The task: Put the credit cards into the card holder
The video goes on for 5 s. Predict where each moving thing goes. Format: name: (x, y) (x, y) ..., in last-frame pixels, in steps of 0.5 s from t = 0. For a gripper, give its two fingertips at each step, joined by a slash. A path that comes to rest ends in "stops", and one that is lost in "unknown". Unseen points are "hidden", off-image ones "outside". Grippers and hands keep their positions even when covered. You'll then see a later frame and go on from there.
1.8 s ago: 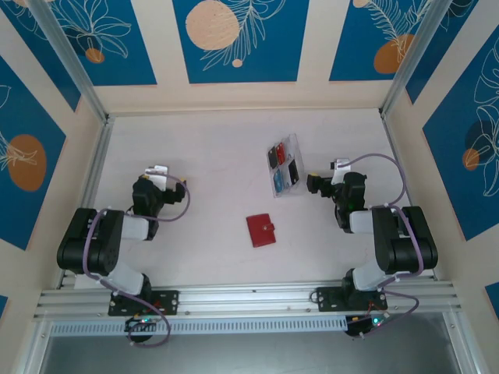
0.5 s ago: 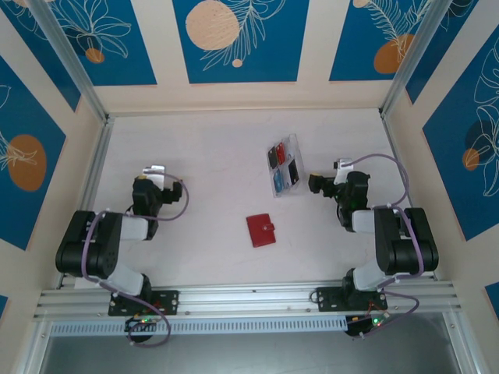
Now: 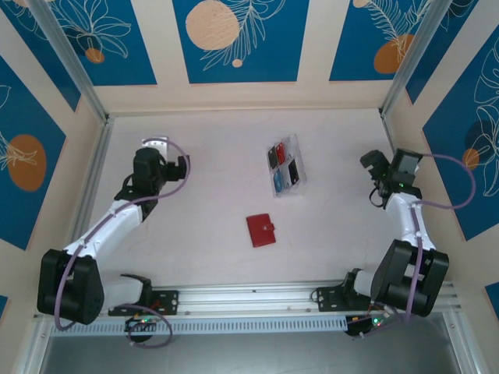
robot's left gripper: (155, 156)/(183, 157) (232, 194)/(234, 194) (256, 219)/(256, 219) (255, 221)/(255, 221) (255, 221)/(255, 221) (255, 221)/(255, 221) (255, 223)/(255, 223) (256, 223)/(256, 223) (256, 223)/(256, 223) (256, 224)/(256, 224) (248, 241)/(248, 241)
robot's right gripper: (369, 159)/(384, 181) (301, 196)/(310, 199) (270, 228)/(281, 226) (260, 228)/(272, 224) (264, 227)/(268, 226) (267, 225)/(268, 225) (286, 223)/(292, 224) (281, 215)/(282, 215) (284, 223)/(284, 223) (276, 223)/(278, 224) (275, 223)/(278, 224)

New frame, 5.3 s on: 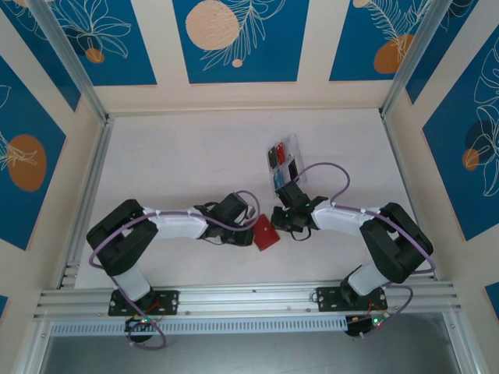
red card holder wallet: (264, 233) (265, 233) (267, 234) (257, 237) (246, 238) (248, 239) stops
robot's left gripper: (252, 241)/(252, 241) (252, 241)/(252, 241) (250, 239)/(255, 240) (226, 233)/(236, 234) (201, 225)/(212, 224) (223, 232)/(225, 232) (228, 232)/(228, 232) (232, 232)/(232, 232) (232, 232)/(232, 232) (231, 233)/(233, 233) (227, 237)/(235, 239)
robot's right gripper: (274, 224)/(277, 224) (274, 226)/(283, 228) (268, 225)/(281, 226) (253, 232)/(266, 232) (234, 235)/(248, 233) (234, 235)/(245, 234) (238, 237)/(247, 236) (255, 232)/(259, 231) (263, 237)/(264, 237) (250, 237)/(253, 237) (240, 233)/(249, 235)

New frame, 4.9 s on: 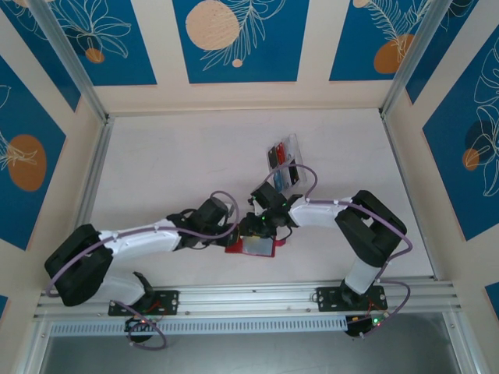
robot's left gripper: (229, 235)/(236, 236) (234, 245)/(244, 254) (240, 242)/(245, 248) (246, 243)/(247, 244) (246, 246)/(247, 247) (247, 245)/(248, 246) (227, 237)/(239, 240) (211, 231)/(224, 232) (211, 226)/(228, 229) (208, 230)/(225, 233) (213, 237)/(228, 240)
robot's right gripper: (241, 234)/(249, 235) (238, 233)/(247, 234) (237, 233)/(247, 234) (242, 222)/(256, 222) (262, 223)/(265, 223) (265, 234)/(266, 234) (261, 233)/(265, 233) (257, 232)/(269, 232) (248, 216)/(252, 216) (234, 230)/(238, 229) (238, 216)/(240, 216)

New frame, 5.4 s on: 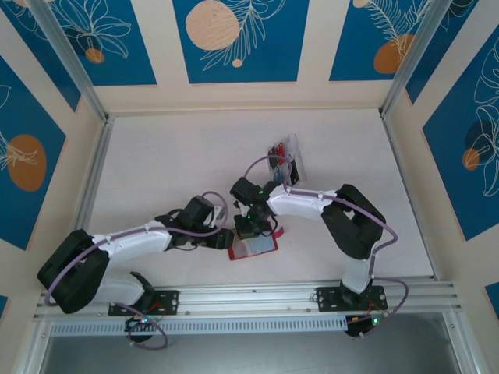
black credit card: (293, 172) (293, 172) (293, 172) hidden hidden (293, 172) (292, 171) (290, 170) (284, 177) (273, 195) (262, 212)
robot's right gripper: (243, 237)/(244, 237) (239, 238)/(240, 238) (239, 238)/(240, 238) (252, 192)/(257, 192) (290, 172)/(297, 172) (292, 167)/(300, 166) (292, 167)/(297, 166) (289, 168)/(293, 167) (292, 169)/(292, 169) (291, 157)/(292, 157) (265, 200)/(265, 200)

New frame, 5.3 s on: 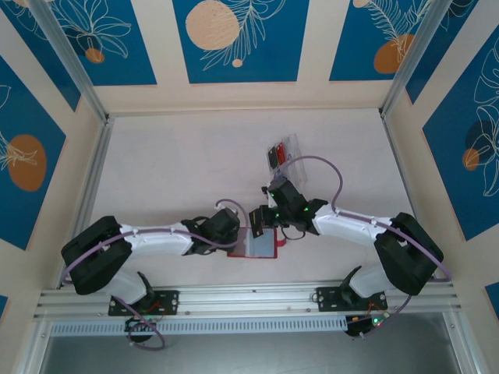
black credit card: (256, 223) (257, 227) (259, 231) (257, 232) (253, 234) (250, 240) (249, 243) stops
robot's right gripper: (256, 218)/(257, 218) (253, 223)/(253, 223) (260, 226)/(260, 226) (258, 226)/(258, 226) (255, 229)/(255, 229) (253, 236)/(253, 236) (254, 238)/(254, 238) (254, 240)/(254, 240) (253, 240)/(253, 240) (253, 241)/(253, 241) (247, 240)/(248, 240)

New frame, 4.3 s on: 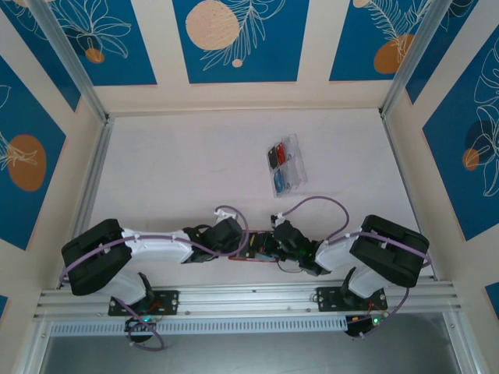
black credit card: (248, 245) (246, 244) (245, 244) (245, 244) (244, 245) (244, 245) (238, 245) (233, 245) (234, 244) (237, 242) (238, 242)
robot's left gripper: (231, 240)/(235, 241) (231, 240)/(235, 241) (231, 240)/(235, 240) (231, 240)/(235, 241) (231, 240)/(235, 241) (230, 240)/(236, 241) (227, 241)/(234, 242) (220, 244)/(231, 245) (220, 244)/(231, 245) (223, 242)/(234, 244) (224, 240)/(236, 243)
robot's right gripper: (253, 241)/(253, 241) (248, 240)/(248, 240) (246, 241)/(251, 242) (259, 247)/(261, 247) (258, 247)/(258, 247) (254, 246)/(254, 246) (248, 246)/(250, 246) (240, 245)/(244, 246) (242, 243)/(246, 243) (251, 230)/(258, 229) (256, 232)/(264, 230)

